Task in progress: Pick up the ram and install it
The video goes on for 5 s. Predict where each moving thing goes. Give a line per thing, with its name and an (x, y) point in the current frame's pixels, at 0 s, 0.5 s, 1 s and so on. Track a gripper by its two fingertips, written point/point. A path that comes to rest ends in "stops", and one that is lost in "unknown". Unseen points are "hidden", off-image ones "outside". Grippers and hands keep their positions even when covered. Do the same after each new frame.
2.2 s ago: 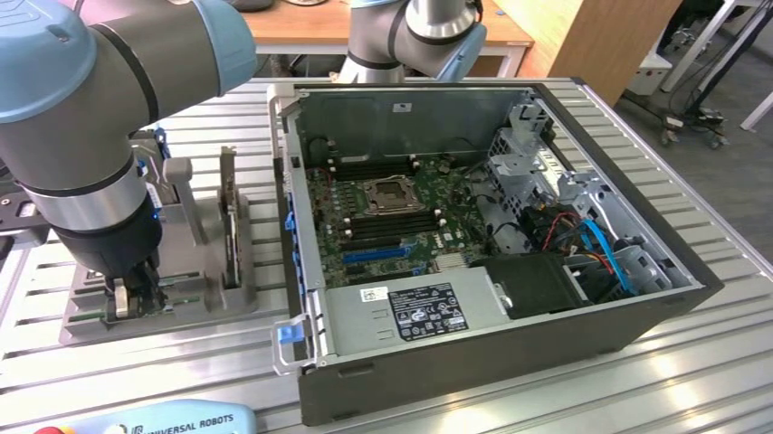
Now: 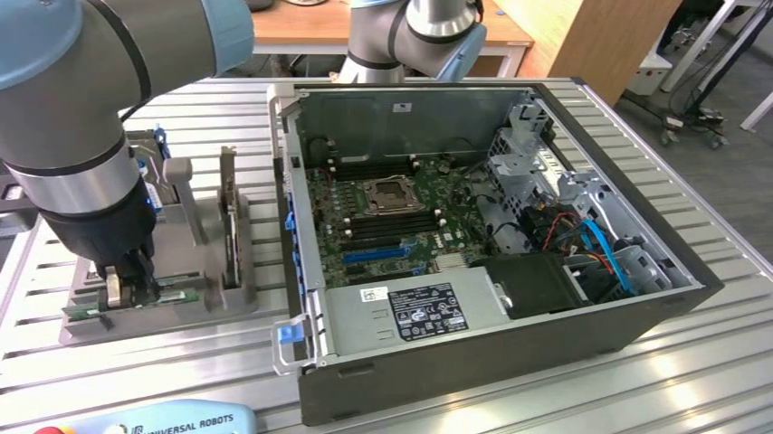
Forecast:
green RAM stick: (130, 305) (128, 300) (125, 294) (122, 289) (118, 284) (113, 278) (110, 273) (106, 269) (103, 264) (99, 259) (96, 254)
gripper: (148, 297)/(148, 299) (146, 293)/(145, 294) (143, 288)/(142, 289) (139, 282)/(139, 283) (136, 277)/(136, 278) (133, 272)/(133, 273) (130, 267)/(130, 268) (128, 262)/(127, 263) (124, 257)/(124, 258) (121, 251)/(121, 252) (119, 246)/(119, 247)

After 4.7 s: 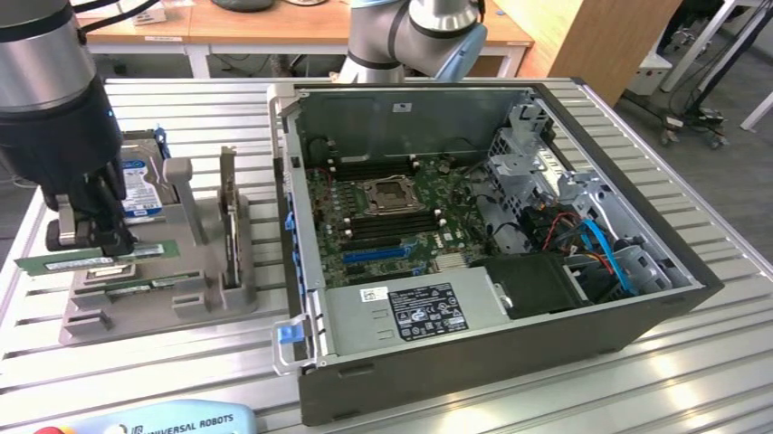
green RAM stick: (98, 257) (94, 252) (91, 246) (88, 241) (84, 235) (79, 229) (75, 223) (70, 217) (64, 210) (58, 201) (53, 192)
gripper: (120, 249)/(120, 250) (118, 244)/(118, 245) (116, 239)/(116, 240) (114, 233)/(113, 235) (111, 228)/(111, 229) (107, 221)/(107, 222) (103, 214)/(103, 215) (99, 206)/(99, 208) (94, 198)/(94, 199) (89, 188)/(89, 190) (85, 181)/(84, 182)

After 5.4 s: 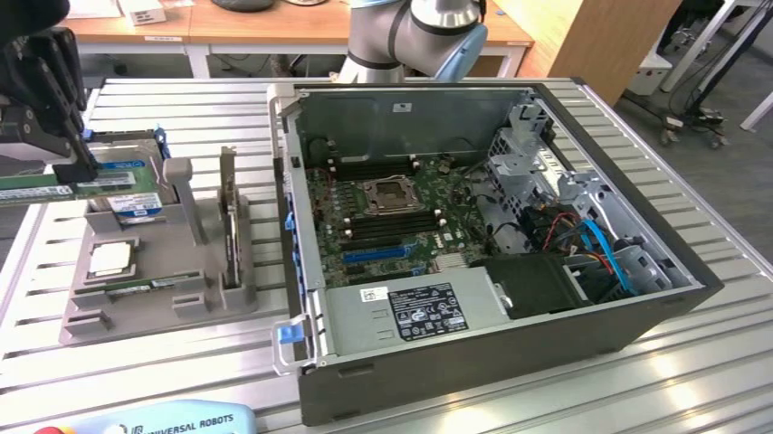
green RAM stick: (50, 187) (48, 184) (47, 183) (50, 182) (56, 182) (64, 182) (74, 181) (84, 180) (91, 180) stops
gripper: (82, 175)/(81, 176) (79, 171)/(79, 172) (79, 171)/(79, 172) (81, 171)/(81, 172) (87, 170)/(87, 171) (96, 170)/(96, 171) (107, 169)/(107, 170) (115, 169)/(115, 170) stops

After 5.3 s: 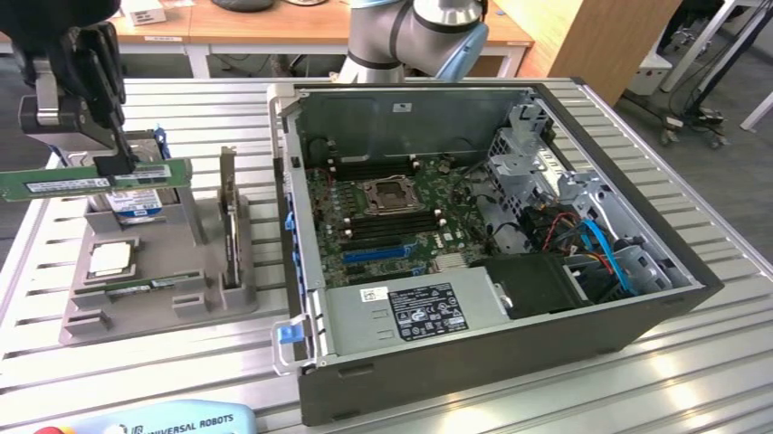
green RAM stick: (94, 180) (107, 179) (120, 178) (132, 177) (149, 175) (170, 174) (191, 173) (208, 171) (224, 170) (242, 170) (260, 169)
gripper: (120, 168)/(120, 169) (129, 168)/(129, 169) (143, 167)/(143, 168) (157, 166)/(157, 167) (171, 165)/(170, 166) (184, 164)/(184, 165) (217, 162)/(217, 163) (236, 161)/(236, 162) (250, 160)/(250, 161) (266, 159)/(266, 160) (283, 158)/(283, 159)

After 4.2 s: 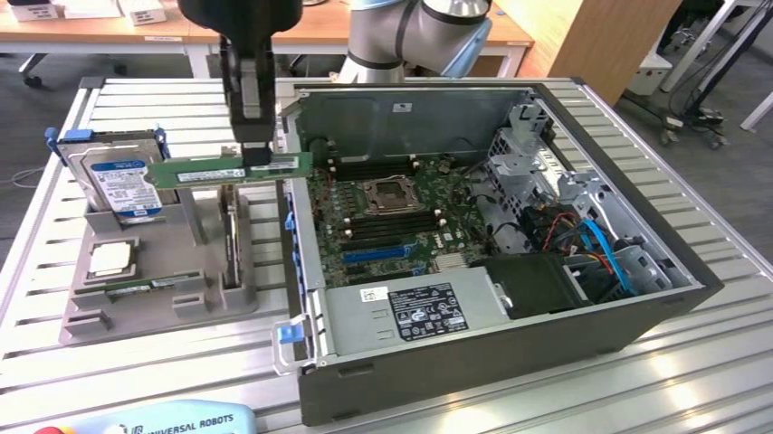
green RAM stick: (231, 170) (249, 169) (267, 168) (286, 167) (304, 165) (324, 163) (344, 162) (363, 161) (380, 160) (396, 159) (406, 159)
gripper: (256, 160)/(256, 161) (272, 159)/(273, 160) (290, 158)/(290, 159) (307, 157)/(307, 158) (324, 156)/(325, 157) (345, 154)/(345, 155) (365, 153)/(365, 154) (384, 152)/(385, 153) (402, 151)/(402, 152) (417, 150)/(417, 151) (431, 149)/(431, 150)

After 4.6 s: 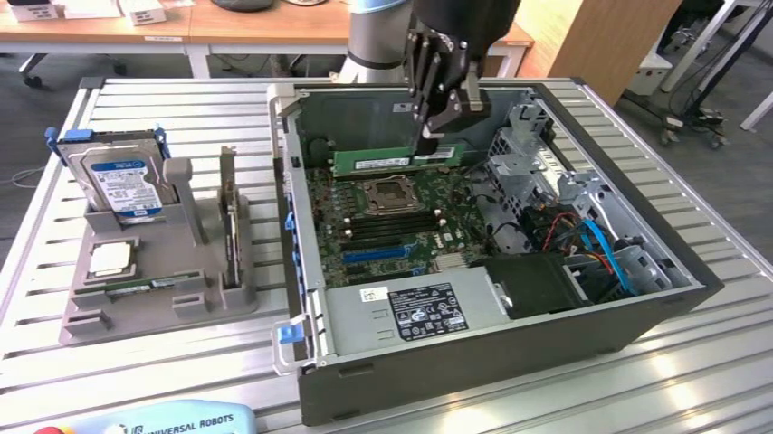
green RAM stick: (399, 159) (407, 159) (416, 158) (425, 158) (429, 158) (429, 158) (426, 152) (423, 146) (420, 140) (418, 136) (415, 133)
gripper: (420, 150)/(420, 150) (433, 149)/(433, 150) (439, 148)/(440, 149) (447, 148)/(447, 149) (451, 148)/(452, 148) (451, 147)/(452, 148) (449, 144)/(450, 145) (445, 138)/(446, 138) (442, 130)/(442, 131) (437, 123)/(438, 124) (434, 117)/(434, 117)

